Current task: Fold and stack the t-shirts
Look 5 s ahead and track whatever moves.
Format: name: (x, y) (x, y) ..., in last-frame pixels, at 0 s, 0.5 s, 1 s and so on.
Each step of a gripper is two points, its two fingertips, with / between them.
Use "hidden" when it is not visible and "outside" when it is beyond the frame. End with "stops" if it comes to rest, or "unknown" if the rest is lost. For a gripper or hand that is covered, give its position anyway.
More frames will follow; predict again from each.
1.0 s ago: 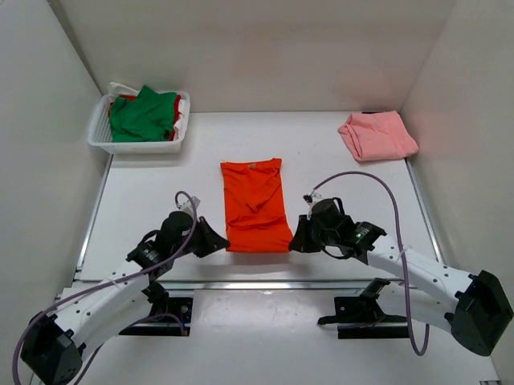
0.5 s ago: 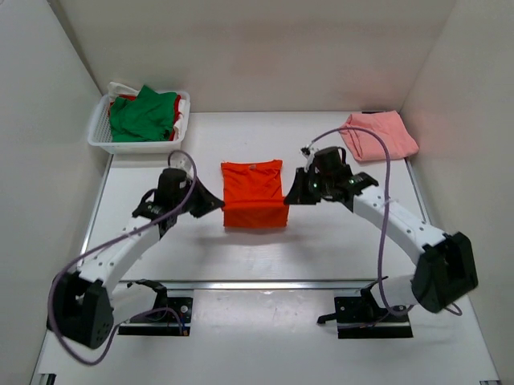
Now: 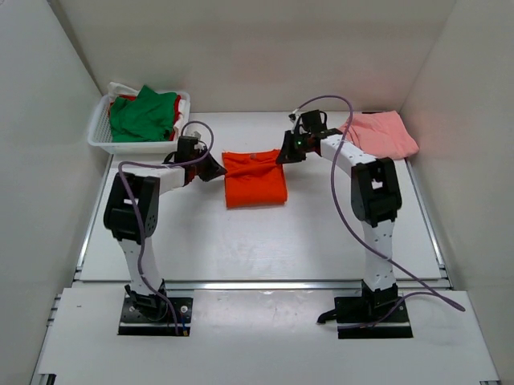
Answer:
orange t-shirt: (255, 180) (259, 175) (256, 175) (247, 176) (298, 144) (368, 128) (383, 130) (390, 133) stops
robot's left gripper: (225, 171)/(225, 171) (215, 150)/(219, 146) (247, 160)/(251, 157) (240, 161)/(242, 157) (222, 142)/(223, 137) (229, 159)/(231, 154) (232, 169)/(234, 164) (231, 175)/(234, 171) (230, 183)/(233, 178) stops
robot's right gripper: (278, 162)/(280, 162) (288, 148)/(303, 152) (275, 166)/(295, 170) (261, 174)/(263, 174) (302, 131)/(305, 131) (393, 111)/(396, 111) (393, 127)/(397, 127) (385, 118)/(407, 113) (358, 117)/(373, 113) (357, 136)/(372, 134) (369, 137)/(371, 137)

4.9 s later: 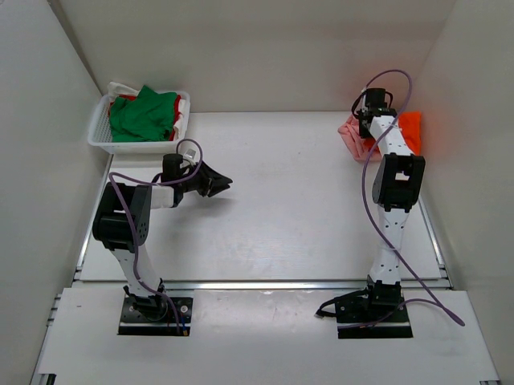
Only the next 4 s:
orange t-shirt: (392, 133) (388, 139) (384, 144) (379, 146) (373, 148) (369, 149) (366, 147) stops
pink t-shirt: (378, 136) (373, 141) (367, 146) (362, 148) (358, 151) (355, 153) (352, 152) stops
robot's left gripper: (229, 186)/(231, 181) (229, 188)/(231, 183) (232, 192)/(235, 187) (296, 138)/(299, 134) (310, 158)/(313, 152) (308, 166)/(312, 161) (252, 153)/(256, 148) (239, 169)/(243, 164) (238, 174)/(242, 169)
robot's right gripper: (368, 137)/(372, 137) (365, 139)/(367, 139) (356, 143)/(358, 143) (355, 147)/(357, 146) (344, 157)/(346, 157) (348, 147)/(365, 147) (343, 145)/(365, 149) (349, 145)/(352, 145) (357, 126)/(372, 128)

